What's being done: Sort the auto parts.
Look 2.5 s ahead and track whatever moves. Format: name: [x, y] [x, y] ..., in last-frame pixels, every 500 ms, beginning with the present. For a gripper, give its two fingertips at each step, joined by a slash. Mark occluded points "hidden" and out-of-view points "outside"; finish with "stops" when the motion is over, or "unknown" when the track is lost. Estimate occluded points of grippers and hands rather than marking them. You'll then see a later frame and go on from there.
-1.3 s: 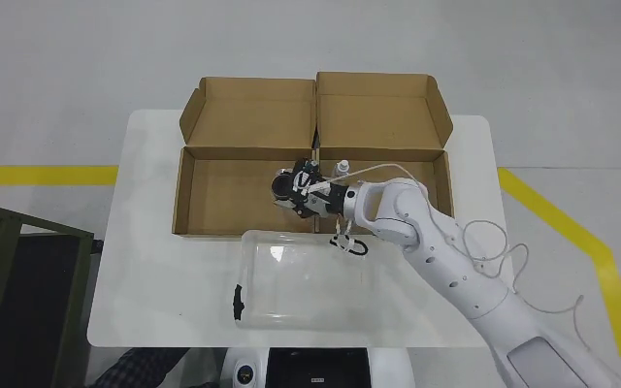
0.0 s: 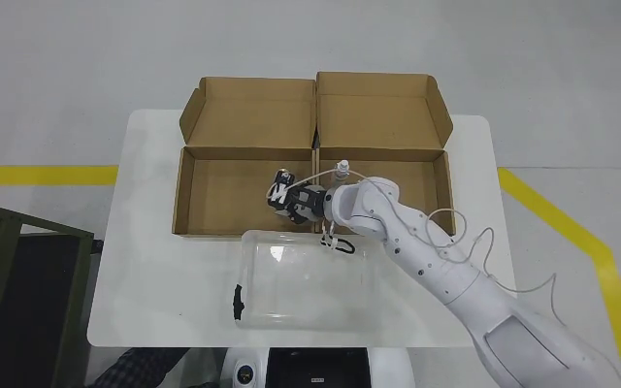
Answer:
robot's right gripper: [276, 212]/[285, 189] [276, 213]/[285, 185] [273, 215]/[290, 169] [302, 227]/[341, 168] [368, 225]/[420, 180] [415, 231]/[475, 194]

